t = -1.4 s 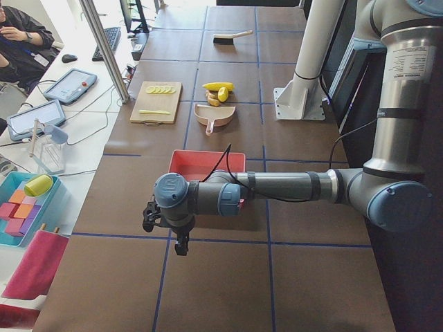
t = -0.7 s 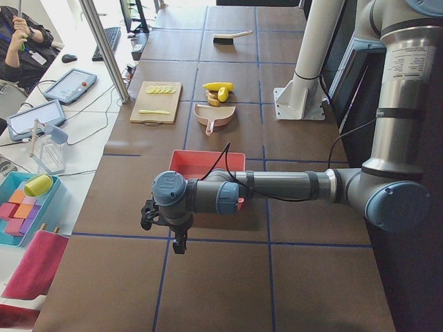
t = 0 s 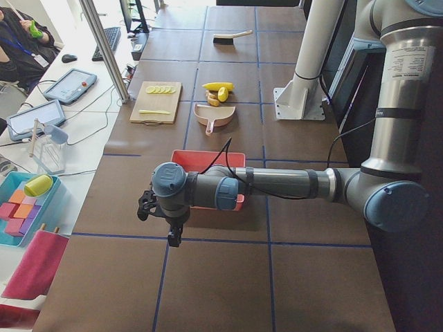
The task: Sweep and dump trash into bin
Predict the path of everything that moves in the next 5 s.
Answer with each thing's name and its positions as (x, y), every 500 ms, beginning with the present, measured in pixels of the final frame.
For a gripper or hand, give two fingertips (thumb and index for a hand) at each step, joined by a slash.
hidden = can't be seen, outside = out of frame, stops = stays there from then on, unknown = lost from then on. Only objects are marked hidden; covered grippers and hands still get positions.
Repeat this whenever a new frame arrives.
green-handled grabber stick: (17, 13) (17, 14) (17, 15) (17, 16) (17, 15) (16, 15) (16, 15) (16, 15) (16, 16) (16, 17) (14, 24)
hand on the left: (25, 21)/(30, 24) (24, 22)/(30, 25) (24, 23)/(30, 26) (24, 24)/(30, 27) (24, 24)/(30, 27) (24, 24)/(30, 27) (24, 25)/(30, 27) (24, 25)/(30, 28) (24, 25)/(30, 28) (24, 26)/(30, 29) (24, 32)/(31, 35)
hand on the right: (23, 20)/(20, 23) (23, 21)/(20, 24) (23, 22)/(20, 25) (23, 23)/(19, 26) (23, 23)/(19, 26) (23, 23)/(19, 26) (23, 24)/(19, 27) (23, 24)/(20, 27) (23, 25)/(20, 27) (24, 25)/(20, 28) (26, 31)/(23, 35)
robot's left gripper: (178, 241)/(184, 216) (176, 239)/(182, 214) (167, 210)/(177, 188) (163, 163)/(177, 145) (173, 137)/(188, 122) (183, 123)/(198, 111) (186, 118)/(202, 107) stops
robot's right gripper: (219, 3)/outside (219, 3)/outside (218, 4)/outside (216, 4)/outside (213, 10)/(214, 5) (215, 15)/(217, 10) (224, 30)/(226, 24) (236, 35)/(238, 29) (240, 39)/(242, 33) (241, 40)/(242, 36) (242, 40)/(242, 38)

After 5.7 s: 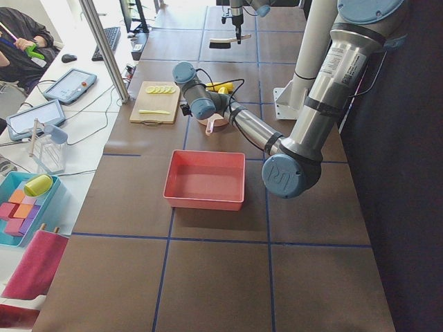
beige hand brush: (226, 42) (223, 42) (221, 42) (220, 41) (220, 41) (220, 41) (219, 41) (220, 42) (221, 45) (223, 53) (226, 64)
green-handled grabber stick: (10, 34) (11, 36) (13, 37) (14, 38) (15, 37) (25, 39) (28, 41) stops
hand on the left: (25, 40)/(32, 44) (22, 38)/(27, 44) (18, 37)/(22, 44) (17, 37)/(21, 44) (18, 38)/(23, 45) (17, 37)/(21, 44) (12, 46)/(16, 52) (8, 56)/(10, 60) stops
hand on the right: (30, 40)/(26, 44) (27, 42)/(23, 46) (24, 44)/(20, 49) (22, 44)/(19, 48) (22, 41)/(19, 46) (20, 38)/(17, 42) (22, 40)/(18, 44) (24, 42)/(19, 47) stops
robot's left gripper: (193, 116)/(209, 107) (199, 121)/(216, 116) (203, 122)/(220, 120) (206, 125)/(222, 123) (202, 129)/(219, 127) (203, 130)/(219, 129) (206, 132)/(217, 130) (209, 131)/(215, 131) stops
robot's right gripper: (240, 44)/(240, 42) (236, 44)/(236, 42) (234, 43)/(235, 41) (234, 43)/(235, 41) (234, 43)/(235, 41) (234, 43)/(234, 41) (234, 42)/(234, 41) (234, 43)/(234, 41) (234, 45)/(235, 43) (239, 55)/(239, 52) (242, 64)/(242, 61)

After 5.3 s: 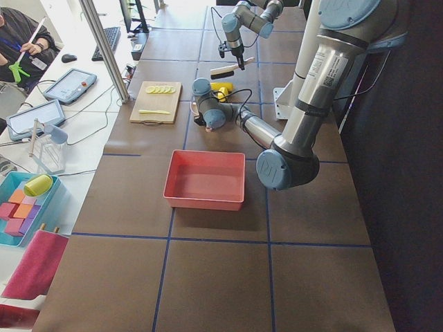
beige hand brush: (228, 71) (230, 72) (232, 75) (231, 78) (230, 82) (228, 88) (227, 93) (228, 94) (228, 95) (224, 90) (216, 81)
yellow corn cob: (218, 86) (218, 86) (218, 87) (218, 88) (217, 90) (216, 95) (215, 100) (215, 101) (215, 103) (217, 103) (220, 103)
hand on the left: (6, 58)/(8, 62) (6, 58)/(8, 62) (6, 58)/(8, 62) (7, 58)/(9, 63) (7, 59)/(9, 63) (18, 47)/(22, 53) (29, 35)/(35, 42) stops
robot's right gripper: (244, 69)/(243, 66) (247, 73)/(246, 70) (247, 73)/(247, 70) (247, 74)/(246, 71) (245, 82)/(244, 79) (243, 88)/(243, 85) (242, 94)/(241, 91) (244, 97)/(243, 94) (243, 98)/(242, 95) (236, 94)/(236, 92) (228, 85)/(228, 82)

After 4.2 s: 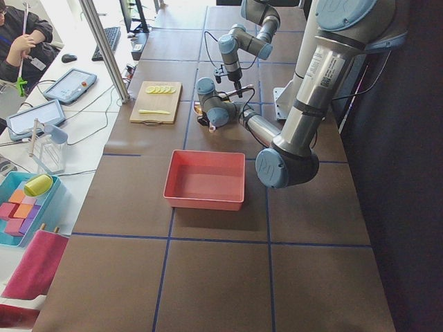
beige hand brush: (228, 95) (221, 86) (213, 77) (209, 71) (209, 68) (209, 66) (209, 65) (211, 57) (213, 48) (215, 41) (215, 41)
beige dustpan: (215, 113) (216, 112) (218, 111) (220, 109) (222, 108) (223, 105) (220, 101) (211, 103) (201, 104) (192, 106) (194, 114)
yellow corn cob: (215, 103) (218, 103) (221, 102) (224, 102) (228, 100) (229, 96) (227, 91) (217, 91) (206, 91) (197, 91) (199, 99)
yellow oval toy food: hidden hidden hidden hidden hidden hidden (231, 98) (220, 99) (210, 101) (201, 102) (206, 111)
green-handled grabber stick: (24, 48) (24, 48) (24, 48) (24, 48) (24, 48) (24, 48) (23, 47) (23, 38) (23, 28) (22, 19) (22, 19)
hand on the left: (29, 36)/(35, 43) (29, 36)/(35, 43) (29, 36)/(35, 43) (29, 36)/(35, 43) (29, 36)/(35, 43) (29, 36)/(35, 43) (28, 36)/(34, 43) (22, 36)/(27, 43) (16, 36)/(21, 42) (10, 36)/(15, 42) (7, 33)/(11, 38)
hand on the right: (25, 50)/(22, 55) (25, 50)/(22, 55) (25, 50)/(22, 55) (25, 50)/(22, 55) (25, 50)/(22, 55) (25, 50)/(22, 55) (25, 48)/(22, 54) (23, 37)/(19, 42) (22, 26)/(17, 30) (21, 15)/(14, 19) (20, 16)/(13, 19)
robot's left gripper: (211, 129)/(216, 129) (211, 129)/(217, 129) (212, 129)/(218, 128) (218, 126)/(224, 125) (220, 124)/(226, 123) (221, 121)/(227, 120) (219, 114)/(225, 113) (208, 110)/(214, 109) (199, 113)/(206, 111) (191, 126)/(198, 124) (197, 135)/(204, 132)
robot's right gripper: (241, 97)/(241, 94) (233, 92)/(232, 89) (227, 80)/(227, 78) (226, 72)/(226, 70) (225, 69)/(225, 67) (225, 68)/(225, 66) (225, 68)/(225, 66) (227, 59)/(227, 57) (232, 50)/(232, 47) (230, 44)/(230, 41) (230, 43)/(230, 41)

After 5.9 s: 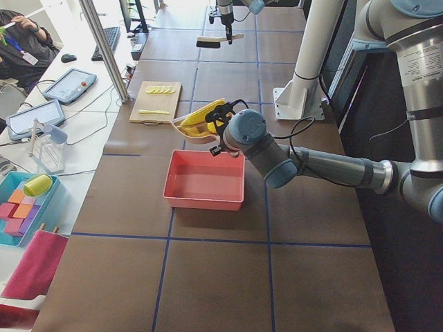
beige dustpan: (199, 129) (197, 150) (194, 174) (194, 190) (194, 194) (197, 197) (200, 197) (203, 189) (202, 173) (196, 149) (193, 128)
yellow corn cob: (204, 113) (203, 134) (200, 157) (198, 172) (198, 175) (208, 172) (219, 168) stops
yellow oval toy food: (215, 126) (215, 148) (213, 170) (212, 183) (211, 183) (207, 181) (203, 180) (201, 182) stops
tan ginger root: (193, 131) (191, 152) (189, 175) (190, 187) (194, 187) (192, 182) (190, 178) stops
green-handled grabber stick: (22, 18) (23, 24) (23, 27) stops
hand on the right: (18, 17)/(12, 20) (14, 13)/(9, 11) (10, 10)/(6, 6) (9, 9)/(5, 5) (8, 9)/(5, 4) (9, 9)/(5, 5) (9, 10)/(6, 6) (9, 10)/(6, 6) (12, 11)/(9, 6) (19, 13)/(16, 7) (26, 13)/(24, 7)
robot's left gripper: (221, 149)/(229, 145) (220, 171)/(227, 166) (218, 196)/(225, 192) (215, 214)/(223, 211) (214, 213)/(223, 210) (219, 211)/(228, 209) (221, 210)/(230, 209) (227, 198)/(237, 196) (220, 185)/(229, 184) (212, 165)/(221, 165) (203, 131)/(212, 130)

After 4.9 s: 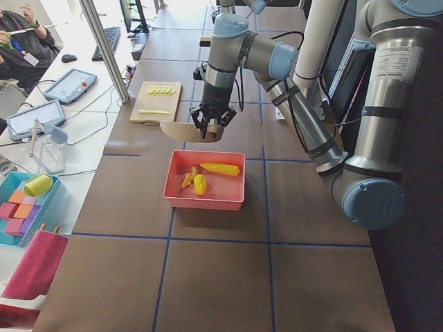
beige hand brush: (219, 40) (223, 37) (226, 36) (227, 36) (228, 37) (229, 38) stops
beige dustpan: (191, 131) (200, 117) (207, 107) (208, 105) (209, 103) (211, 102) (215, 102) (215, 101) (216, 102) (220, 106) (222, 109)
hand on the left: (7, 33)/(10, 37) (7, 32)/(11, 37) (8, 32)/(12, 37) (10, 31)/(13, 36) (11, 31)/(15, 36) (12, 31)/(16, 36) stops
hand on the right: (24, 15)/(21, 8) (35, 9)/(34, 3) (46, 7)/(47, 2) (58, 12)/(62, 9) (71, 17)/(76, 16) (77, 21)/(82, 20) (76, 22)/(81, 20) (78, 17)/(84, 16) (73, 12)/(79, 12) (58, 8)/(62, 6) (48, 7)/(49, 3)
robot's left gripper: (203, 137)/(213, 136) (209, 119)/(217, 117) (213, 111)/(221, 110) (215, 107)/(223, 106) (215, 107)/(222, 106) (215, 107)/(222, 106) (216, 109)/(223, 108) (213, 112)/(220, 111) (212, 120)/(218, 120) (219, 123)/(224, 122) (220, 127)/(226, 127)
robot's right gripper: (233, 42)/(233, 40) (238, 37)/(238, 35) (240, 38)/(240, 35) (242, 39)/(242, 37) (243, 40)/(243, 38) (244, 42)/(244, 37) (240, 39)/(241, 32) (234, 31)/(236, 25) (230, 29)/(232, 22) stops

